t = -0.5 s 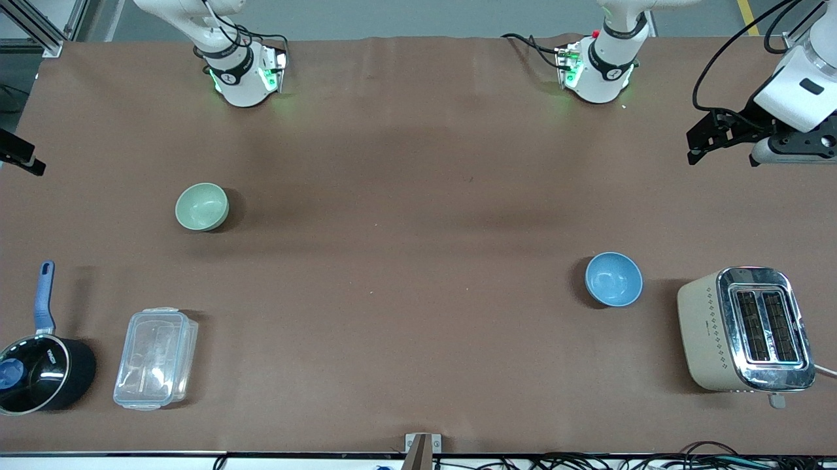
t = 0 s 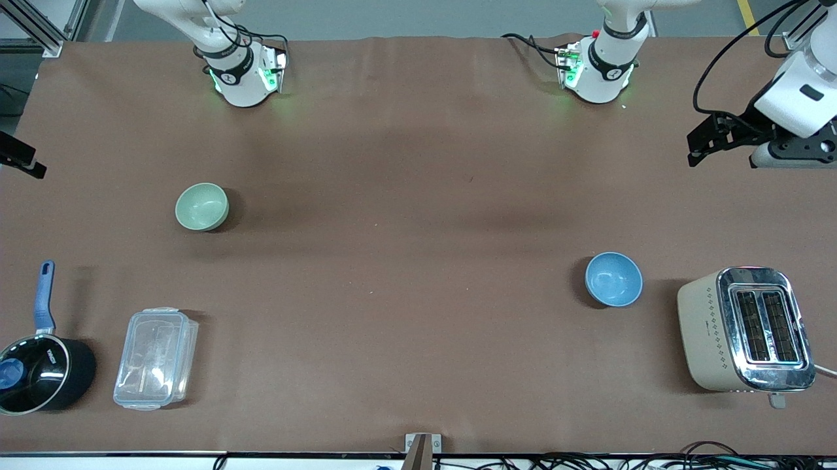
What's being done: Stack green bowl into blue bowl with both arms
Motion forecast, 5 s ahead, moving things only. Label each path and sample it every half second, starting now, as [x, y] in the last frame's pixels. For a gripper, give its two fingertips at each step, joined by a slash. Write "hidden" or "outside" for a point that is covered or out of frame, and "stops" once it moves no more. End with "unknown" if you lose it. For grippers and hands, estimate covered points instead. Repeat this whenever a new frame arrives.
green bowl: [201, 206] [201, 206] [201, 206] [201, 206] [201, 206] [201, 206] [201, 206] [201, 206] [201, 206] [199, 210] [172, 209]
blue bowl: [613, 279] [613, 279] [613, 279] [613, 279] [611, 278] [611, 278] [602, 281] [553, 278] [491, 266] [423, 254] [398, 246]
robot's left gripper: [691, 165]/[747, 166] [656, 218]/[704, 220] [630, 250]/[669, 251] [610, 271]/[641, 272] [615, 278]/[643, 279] [622, 280]/[639, 280] [625, 284]/[627, 284] [579, 278]/[580, 278] [510, 262]/[511, 262] [445, 250]/[447, 249] [415, 242]/[419, 241]
robot's right gripper: outside/[42, 174] outside/[47, 179] [33, 207]/[81, 209] [73, 216]/[114, 218] [129, 211]/[164, 213] [149, 205]/[181, 207] [156, 207]/[187, 208] [155, 209]/[185, 210] [167, 210]/[188, 211] [177, 211]/[179, 211] [155, 209]/[157, 209]

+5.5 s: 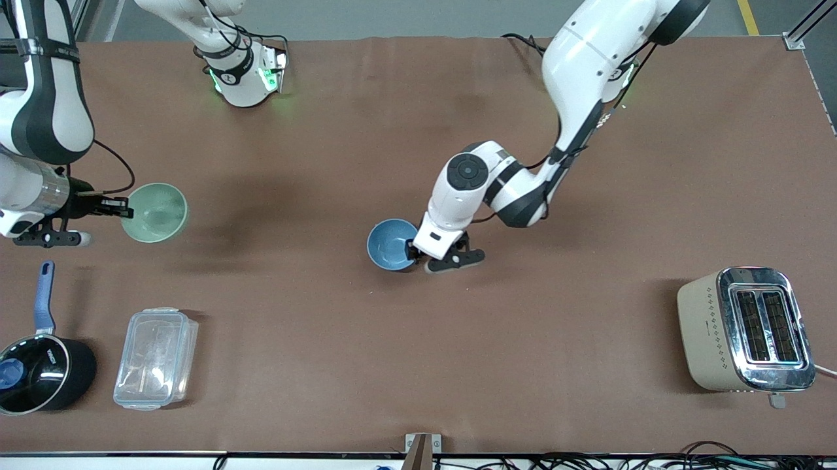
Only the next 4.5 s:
green bowl: [154, 213] [205, 221] [290, 227] [363, 227] [396, 225] [393, 232] [393, 240] stops
robot's left gripper: [417, 262]/[443, 256] [521, 271]/[567, 264] [642, 233]/[697, 232] [693, 176]/[752, 178] [690, 150]/[748, 153] [691, 151]/[748, 154] [689, 151]/[746, 154] [687, 156]/[744, 159] [682, 163]/[738, 166] [685, 163]/[741, 166]
robot's right gripper: [130, 214]/[131, 214] [177, 220]/[179, 220] [265, 226]/[267, 226] [339, 229]/[340, 229] [375, 221]/[377, 221] [363, 233]/[365, 233] [365, 235]/[368, 235] [347, 235]/[371, 238] [223, 240]/[262, 252] [86, 221]/[130, 229]

